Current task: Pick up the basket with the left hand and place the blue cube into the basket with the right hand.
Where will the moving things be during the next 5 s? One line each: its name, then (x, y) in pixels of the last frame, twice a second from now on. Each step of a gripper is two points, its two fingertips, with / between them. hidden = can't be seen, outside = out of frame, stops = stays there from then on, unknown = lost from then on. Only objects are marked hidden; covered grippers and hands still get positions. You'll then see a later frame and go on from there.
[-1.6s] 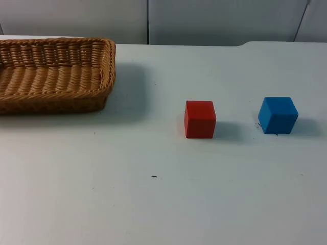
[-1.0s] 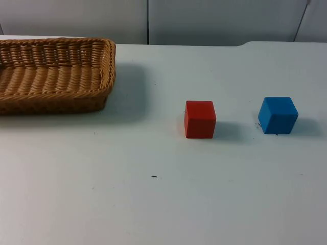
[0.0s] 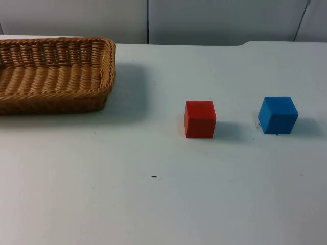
brown wicker basket: (51, 76) (51, 76) (51, 76) (51, 75) (52, 73) (53, 72) (54, 71) (54, 71) (56, 68) (65, 51) (74, 33)
robot's left gripper: outside outside outside/(32, 13) outside/(32, 9) (31, 94)/(59, 59) (38, 82)/(61, 43) (47, 105)/(68, 64) (31, 119)/(47, 79) (41, 101)/(42, 93) (47, 70)/(48, 65) (8, 37)/(12, 30)

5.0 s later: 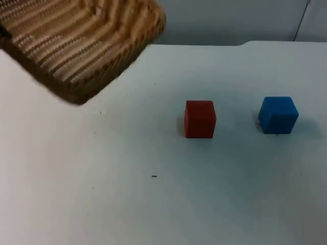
brown wicker basket: (74, 33) (73, 75) (71, 117) (73, 132) (76, 129) (76, 130) (77, 129) (82, 125) (87, 135) (100, 117) (101, 121)
blue cube: (278, 115) (278, 115) (278, 115) (278, 115) (278, 115) (278, 115) (278, 115) (281, 114) (295, 62) (221, 7) (119, 41)
robot's left gripper: (8, 37)/(12, 30) outside outside (17, 118)/(23, 115) (20, 121)/(26, 119) (21, 122)/(26, 120) (21, 123)/(26, 120) (22, 121)/(28, 119) (34, 130)/(39, 127) (45, 114)/(50, 111) (47, 117)/(52, 115)
robot's right gripper: outside outside outside outside (283, 75)/outside (265, 103)/(308, 110) (268, 114)/(295, 118) (270, 113)/(293, 117) (289, 58)/(314, 63) outside (104, 25)/(134, 23)

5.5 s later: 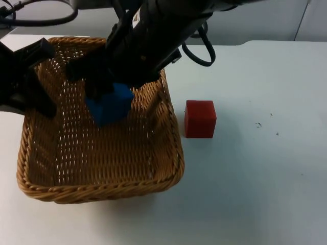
brown wicker basket: (102, 120) (102, 121) (102, 117) (104, 108) (104, 112) (103, 128) (99, 130) (92, 130) stops
blue cube: (109, 102) (110, 106) (111, 106) (113, 99) (113, 103) (112, 116) (110, 119) (105, 119) stops
robot's left gripper: (48, 116)/(53, 114) (48, 116)/(53, 114) (48, 116)/(53, 114) (47, 107)/(52, 104) (57, 110)/(62, 108) (58, 127)/(62, 125) (54, 127)/(59, 125) (47, 125)/(56, 122) (36, 87)/(62, 82) outside outside
robot's right gripper: (89, 92)/(116, 87) (90, 100)/(116, 94) (86, 81)/(125, 72) outside outside outside outside outside outside outside outside

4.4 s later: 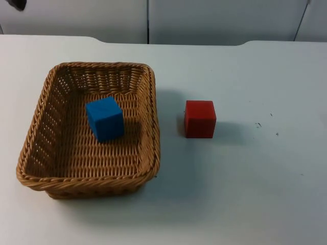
robot's left gripper: outside/(26, 16) outside outside outside outside outside outside stops

